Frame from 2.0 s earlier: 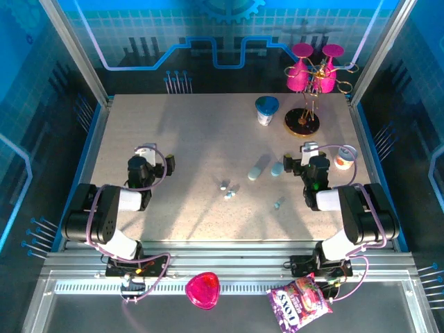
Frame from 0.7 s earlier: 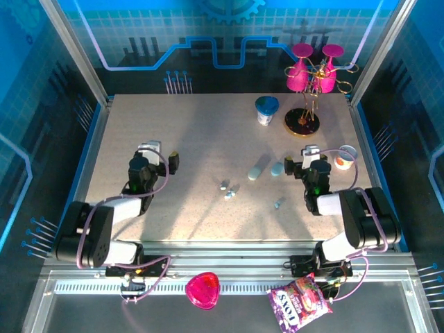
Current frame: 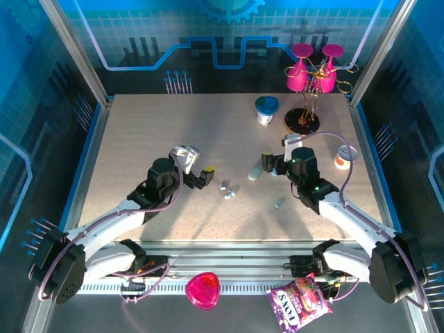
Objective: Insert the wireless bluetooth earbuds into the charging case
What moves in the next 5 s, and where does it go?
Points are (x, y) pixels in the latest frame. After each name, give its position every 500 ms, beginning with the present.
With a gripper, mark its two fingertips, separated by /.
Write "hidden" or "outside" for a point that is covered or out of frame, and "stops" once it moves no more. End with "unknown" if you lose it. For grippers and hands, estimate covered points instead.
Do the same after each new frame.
mint green charging case: (255, 173) hidden hidden hidden hidden hidden (244, 164) (240, 176) (237, 177) (234, 178) (234, 179)
robot's left gripper: (190, 152)/(212, 166) (195, 153)/(215, 167) (194, 154)/(215, 168) (195, 155)/(215, 169) (195, 155)/(215, 169) (194, 157)/(214, 169) (212, 161)/(224, 181) (231, 170)/(232, 194) (235, 176)/(234, 189) stops
robot's right gripper: (267, 153)/(292, 149) (248, 167)/(273, 167) (244, 173)/(261, 174) (247, 174)/(258, 176) (247, 173)/(255, 174) (243, 169)/(250, 165) (244, 170)/(248, 163) (242, 185)/(244, 176) (238, 187)/(239, 178) stops

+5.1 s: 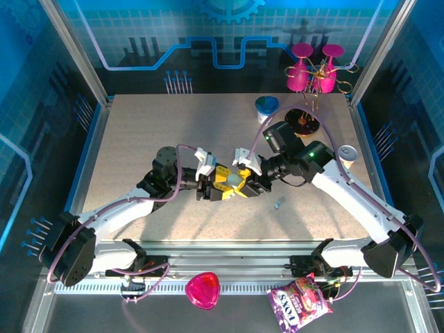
mint green charging case: (234, 180) (233, 180) (235, 180) (237, 180) (233, 174) (228, 169) (224, 166) (218, 164) stops
robot's left gripper: (235, 179)/(233, 191) (235, 180)/(234, 188) (235, 180)/(234, 188) (235, 179)/(234, 186) (234, 181)/(234, 189) (230, 173)/(231, 181) (220, 167)/(222, 175) (216, 164)/(218, 171) stops
robot's right gripper: (237, 190)/(237, 181) (237, 189)/(238, 180) (237, 190)/(239, 176) (240, 186)/(243, 171) (242, 176)/(247, 161) (243, 172)/(254, 147) (259, 153)/(278, 150) (242, 181)/(255, 181) (232, 189)/(239, 190) (226, 191)/(233, 191) (224, 193)/(232, 194)

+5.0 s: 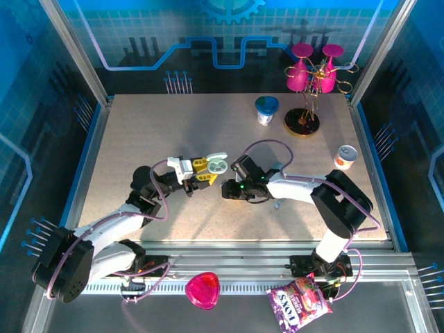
robot's right gripper: (224, 193)/(232, 194) (223, 194)/(231, 195) (226, 193)/(236, 194) (227, 186)/(236, 186) (229, 184)/(237, 181) (229, 190)/(235, 187) (226, 191)/(232, 189) (228, 192)/(233, 190) (231, 191)/(236, 189) (237, 187)/(242, 185) (236, 187)/(240, 185)

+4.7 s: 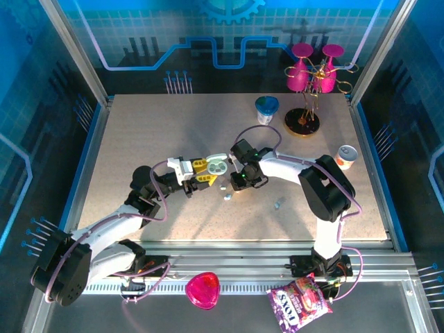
mint green charging case: (217, 165) (217, 165) (217, 165) (218, 163) (219, 161) (220, 161) (221, 161) (221, 160) (221, 160) (222, 157) (220, 154)
robot's left gripper: (213, 165)/(216, 173) (213, 165)/(216, 173) (213, 165)/(216, 173) (214, 162)/(217, 170) (215, 162)/(219, 168) (217, 162)/(220, 169) (218, 163)/(221, 168) (219, 163)/(222, 168) (219, 162)/(222, 168) (219, 160)/(222, 166) (217, 158)/(220, 164)
robot's right gripper: (236, 187)/(241, 185) (236, 186)/(240, 185) (236, 186)/(239, 185) (247, 175)/(250, 174) (249, 163)/(252, 161) (233, 157)/(236, 155) (228, 158)/(231, 155) (225, 158)/(228, 156) (223, 159)/(228, 155) (221, 161)/(230, 154) (241, 159)/(255, 154)

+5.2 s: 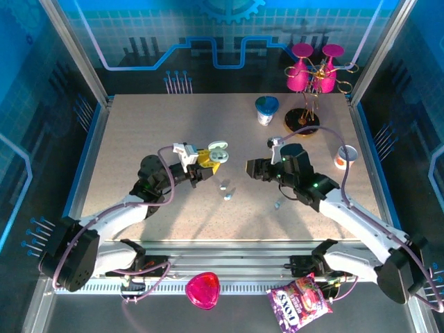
robot's right gripper: (248, 163)/(261, 162) (229, 183)/(240, 184) (212, 189)/(223, 189) (213, 189)/(224, 190) (215, 185)/(225, 186) (215, 183)/(223, 183) (215, 183)/(222, 183) (214, 182)/(220, 182) (213, 181)/(218, 182) (214, 182)/(217, 182) (228, 172)/(231, 173)

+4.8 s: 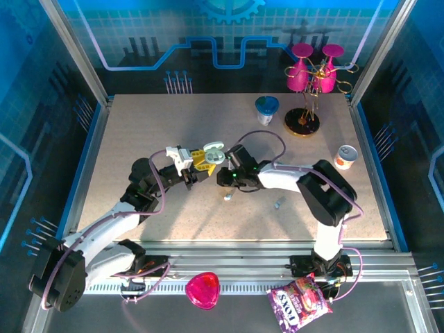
robot's right gripper: (219, 180)/(222, 180) (240, 160)/(244, 160) (232, 149)/(236, 148) (215, 147)/(219, 146) (212, 150)/(215, 149) (210, 149)/(216, 147) (215, 146)/(229, 141) (230, 136)/(251, 132) (227, 142)/(247, 138) (232, 149)/(247, 148) (224, 151)/(227, 157)

